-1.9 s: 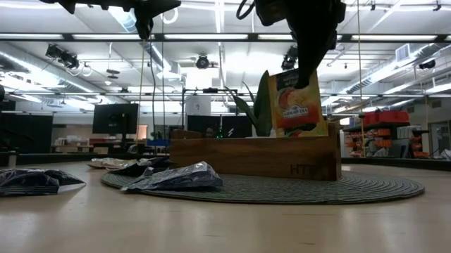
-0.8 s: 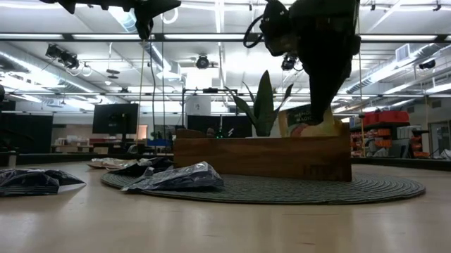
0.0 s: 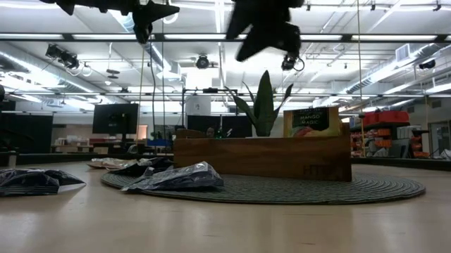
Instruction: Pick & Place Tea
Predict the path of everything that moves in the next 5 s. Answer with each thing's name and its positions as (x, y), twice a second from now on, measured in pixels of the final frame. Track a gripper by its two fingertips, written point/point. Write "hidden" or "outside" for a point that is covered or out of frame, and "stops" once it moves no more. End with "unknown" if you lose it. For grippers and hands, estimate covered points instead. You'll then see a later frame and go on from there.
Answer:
silver and navy tea packet: (176, 178) (176, 178) (176, 178) (177, 180) (179, 183) (174, 169) (177, 88) (192, 0) hidden hidden hidden
robot's left gripper: (178, 10)/outside (176, 10)/outside (175, 13)/outside (174, 15)/outside (174, 17)/outside (174, 17)/outside (172, 3)/outside outside outside outside outside
robot's right gripper: (229, 42)/(239, 61) (197, 56)/(209, 80) (194, 130)/(213, 145) (192, 153)/(211, 162) (197, 163)/(206, 167) (205, 171)/(206, 171) (188, 92)/(188, 92) outside outside outside outside

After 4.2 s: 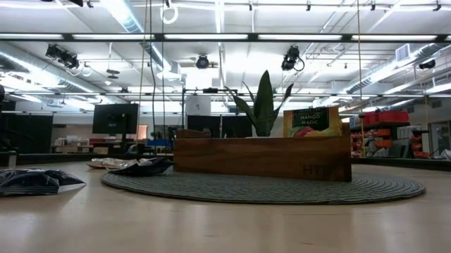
silver and navy tea packet: hidden hidden hidden hidden hidden (176, 0) (181, 24) (185, 43) (188, 48) stops
robot's left gripper: outside outside outside outside outside outside (178, 28)/(178, 27) (183, 48)/(183, 48) (184, 50)/(184, 49) (186, 47)/(186, 47) (186, 47)/(186, 46)
robot's right gripper: outside outside outside outside outside outside outside (213, 12)/(220, 30) (197, 22)/(206, 41) (193, 31)/(201, 47) (198, 38)/(198, 39)

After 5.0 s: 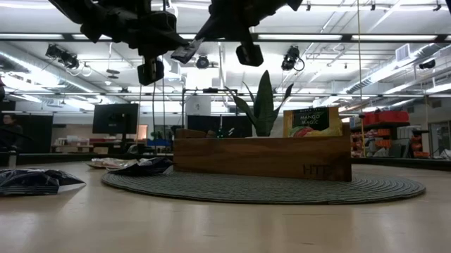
silver and navy tea packet: (187, 49) (210, 65) (233, 81) (253, 99) (257, 124) (260, 140) (262, 147) stops
robot's left gripper: (186, 47)/(186, 46) (185, 51)/(184, 38) (177, 41)/(174, 23) (177, 41)/(174, 22) (177, 40)/(174, 22) (177, 40)/(174, 22) (177, 40)/(174, 22) (156, 53)/(151, 34) (141, 75)/(131, 60) (143, 87)/(131, 78) (140, 89)/(129, 80)
robot's right gripper: (198, 38)/(198, 39) (230, 41)/(230, 41) (253, 64)/(253, 64) (257, 89)/(257, 89) (260, 112)/(260, 112) (264, 125)/(266, 126) (262, 119)/(269, 123) (220, 48)/(227, 60) (196, 29)/(207, 44) (164, 70)/(179, 86) (157, 107)/(170, 122)

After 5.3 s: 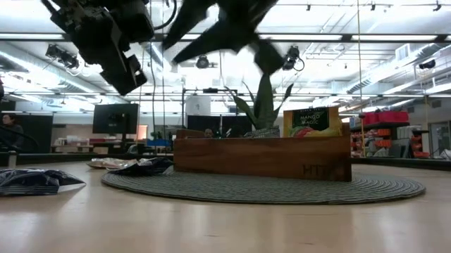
orange tea packet: (311, 138) (311, 138) (311, 138) (311, 138) (311, 138) (314, 139) (319, 139) (326, 139) stops
yellow Mango Magic tea packet: (315, 139) (315, 139) (315, 139) (315, 139) (315, 139) (317, 139) (323, 140) (329, 140) stops
silver and navy tea packet: (262, 148) (262, 148) (262, 148) (262, 148) (262, 148) (264, 148) (269, 148) (273, 148) stops
dark navy tea packet: (144, 167) (144, 167) (144, 167) (144, 167) (143, 167) (145, 167) (151, 167) (156, 167) (160, 161) (180, 129) (182, 110)
wooden tea box: (263, 156) (263, 156) (263, 156) (263, 156) (263, 156) (265, 156) (271, 156) (278, 156) stops
round woven placemat: (264, 186) (264, 186) (264, 186) (264, 186) (264, 186) (267, 185) (274, 185) (284, 185) stops
robot's left gripper: (133, 88)/(124, 75) (121, 125)/(117, 113) (119, 151)/(124, 140) (118, 153)/(126, 144) (103, 171)/(110, 163) (104, 171)/(112, 163) (113, 169)/(120, 162) (126, 162)/(127, 162) (131, 148)/(131, 148) (147, 114)/(147, 114) (141, 96)/(141, 96)
robot's right gripper: (166, 51)/(176, 64) (234, 31)/(239, 36) (263, 30)/(268, 34) (267, 29)/(271, 33) (267, 29)/(271, 33) (267, 29)/(271, 33) (267, 29)/(271, 33) (267, 29)/(271, 33) (264, 27)/(268, 31) (237, 7)/(240, 14) (214, 32)/(220, 53)

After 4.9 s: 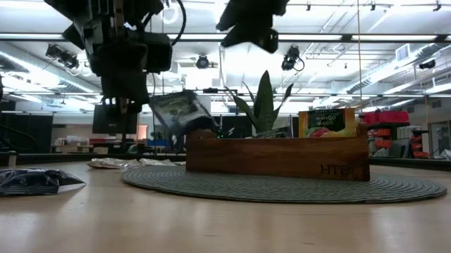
dark navy tea packet: (182, 114) (182, 94) (183, 75) (188, 52) (204, 21) hidden hidden hidden hidden (194, 2) (195, 3)
robot's left gripper: (143, 99)/(143, 99) (143, 69)/(143, 69) (147, 55)/(147, 55) (151, 48)/(151, 48) (165, 36)/(164, 30) outside outside outside outside (191, 1)/(191, 0) (183, 11)/(183, 11)
robot's right gripper: (220, 31)/(224, 46) (207, 55)/(216, 80) (190, 52)/(200, 77) (191, 53)/(195, 63) (201, 35)/(201, 36) outside outside outside outside outside outside

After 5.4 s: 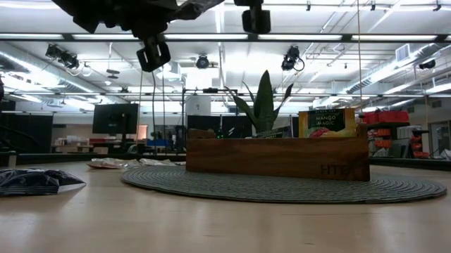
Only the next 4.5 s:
dark navy tea packet: (197, 4) (195, 0) (192, 0) (197, 3) (203, 7) (217, 16) (235, 38) (263, 90) (271, 116) (273, 131)
robot's left gripper: (180, 15)/(180, 14) (175, 8)/(175, 7) (168, 3)/(168, 3) (178, 2)/(178, 2) (180, 4)/(180, 3) (185, 27)/(179, 3) (186, 28)/(180, 4) (160, 15)/(157, 2) (154, 15)/(152, 2) (155, 15)/(152, 2)
robot's right gripper: outside outside/(210, 0) outside outside outside (227, 3)/(227, 3) (249, 28)/(249, 28) (268, 78)/(268, 78) (276, 102)/(276, 102) (278, 118)/(278, 118)

